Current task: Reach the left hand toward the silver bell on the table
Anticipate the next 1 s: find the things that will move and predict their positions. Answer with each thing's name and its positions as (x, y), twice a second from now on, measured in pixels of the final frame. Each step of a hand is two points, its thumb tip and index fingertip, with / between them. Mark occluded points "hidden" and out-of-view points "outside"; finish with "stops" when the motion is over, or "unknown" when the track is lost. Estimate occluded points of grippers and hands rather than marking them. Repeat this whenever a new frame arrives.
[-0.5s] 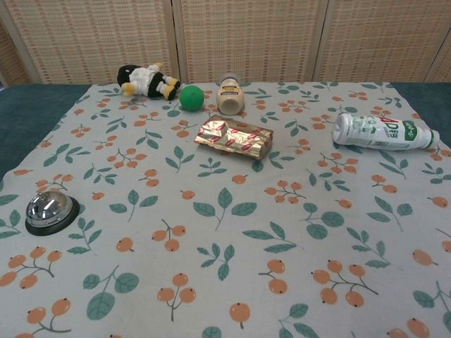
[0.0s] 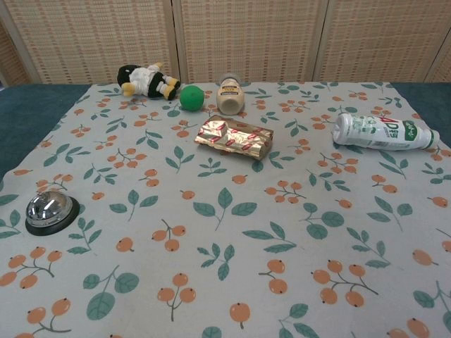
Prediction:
left robot hand: outside (21, 180)/(75, 151) (45, 211)/(94, 182)

